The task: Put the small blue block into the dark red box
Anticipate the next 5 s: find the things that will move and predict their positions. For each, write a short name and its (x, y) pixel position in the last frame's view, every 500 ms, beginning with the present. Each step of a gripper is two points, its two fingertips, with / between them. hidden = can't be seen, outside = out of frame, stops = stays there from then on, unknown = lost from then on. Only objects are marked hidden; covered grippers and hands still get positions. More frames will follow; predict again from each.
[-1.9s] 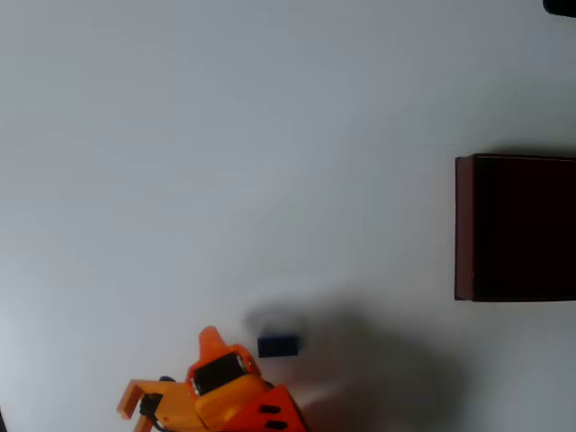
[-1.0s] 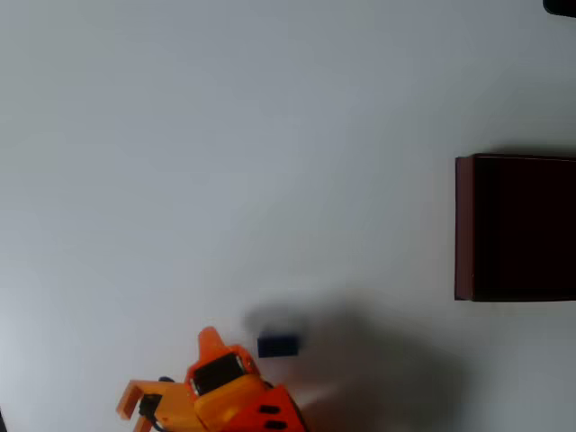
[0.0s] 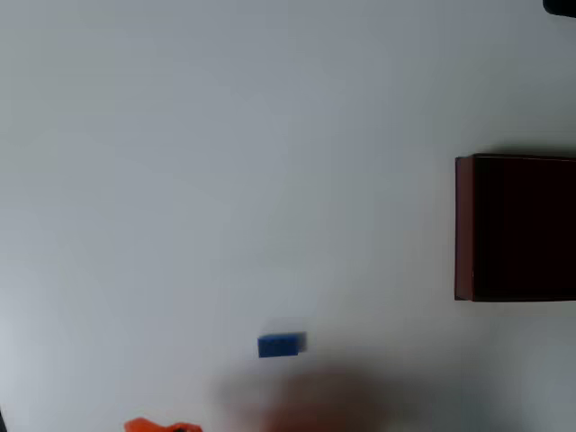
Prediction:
gripper: (136, 430)/(136, 430) (165, 391)/(160, 364) (213, 353)/(209, 322) (222, 358)/(226, 325) (230, 374)/(243, 341) (251, 368)/(282, 344) (252, 359)/(305, 349) (267, 370)/(321, 386) (254, 328)/(299, 365) (335, 273)/(390, 307) (365, 309)/(415, 345)

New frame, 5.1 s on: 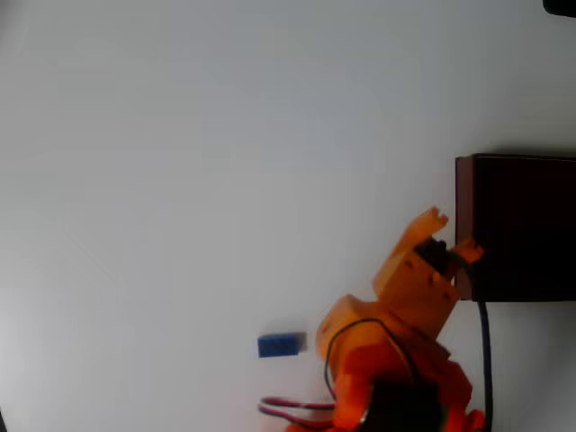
gripper: (359, 317)/(408, 353) (363, 333)/(373, 349) (335, 360)/(348, 384) (304, 338)/(320, 376) (289, 346)/(300, 383) (276, 332)/(285, 368) (269, 333)/(279, 369) (273, 327)/(275, 337) (335, 321)/(341, 330) (502, 260)/(512, 264) (510, 252)/(531, 254)

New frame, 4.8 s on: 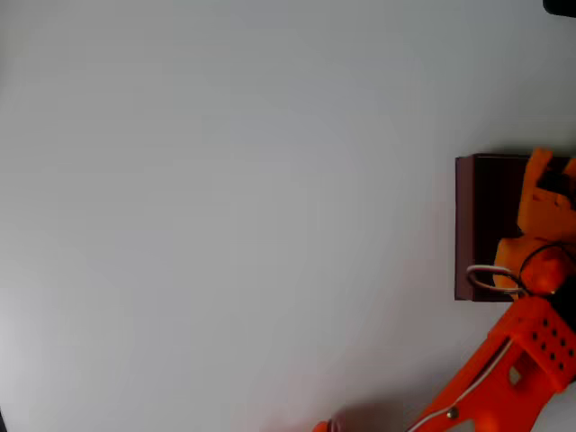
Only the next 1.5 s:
gripper: (521, 251)/(535, 254) (463, 246)/(478, 242) (260, 296)/(260, 296) (213, 346)/(213, 346)

